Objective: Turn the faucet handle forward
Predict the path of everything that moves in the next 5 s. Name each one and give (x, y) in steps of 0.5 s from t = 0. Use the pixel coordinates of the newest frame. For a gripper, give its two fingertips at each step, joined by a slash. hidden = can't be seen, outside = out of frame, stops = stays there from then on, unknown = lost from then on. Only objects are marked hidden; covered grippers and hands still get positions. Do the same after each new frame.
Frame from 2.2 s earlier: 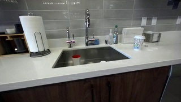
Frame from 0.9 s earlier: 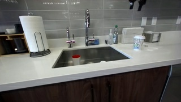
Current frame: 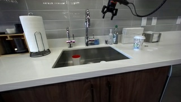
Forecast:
gripper: (111, 20)/(104, 19) (109, 22)/(102, 21) (108, 24)/(101, 22) (104, 28)/(97, 27) (100, 31)/(94, 30) (98, 34)/(94, 33) (96, 34)/(94, 34) (95, 34)/(93, 34) (94, 35)/(93, 35) stops

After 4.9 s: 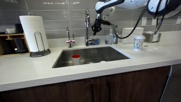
gripper: (95, 35)/(94, 35) (95, 36)/(93, 35) (97, 32)/(94, 32) (95, 30)/(95, 30) (94, 32)/(94, 32) (94, 33)/(94, 33) (94, 34)/(94, 34) (94, 35)/(94, 35) (94, 36)/(94, 36) (96, 32)/(96, 32) (102, 25)/(100, 25)

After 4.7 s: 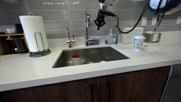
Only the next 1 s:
gripper: (98, 30)/(98, 30) (103, 22)/(100, 22) (106, 8)/(98, 8)

